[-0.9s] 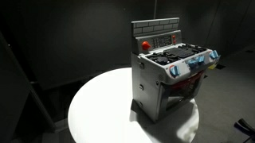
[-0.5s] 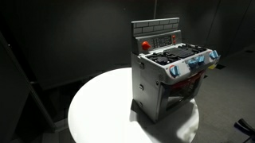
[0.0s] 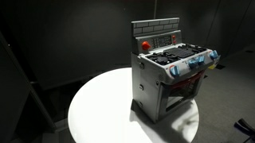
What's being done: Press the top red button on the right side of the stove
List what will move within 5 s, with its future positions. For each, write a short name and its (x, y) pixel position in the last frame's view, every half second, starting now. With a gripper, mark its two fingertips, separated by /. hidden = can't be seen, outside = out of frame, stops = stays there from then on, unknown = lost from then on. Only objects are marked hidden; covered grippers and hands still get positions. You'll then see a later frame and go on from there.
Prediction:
black robot gripper: outside (234, 13)/(252, 14) (215, 21)/(233, 21) (196, 29)/(214, 28) (189, 33)/(206, 32) (188, 34)/(205, 33) (183, 36)/(200, 35) (179, 37)/(195, 37) (176, 37)/(191, 37) stops

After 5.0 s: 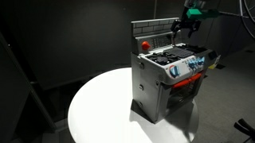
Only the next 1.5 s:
black robot gripper: (174, 38)/(189, 38) (190, 39)/(205, 38) (207, 41)/(221, 38) (223, 42)/(236, 39)

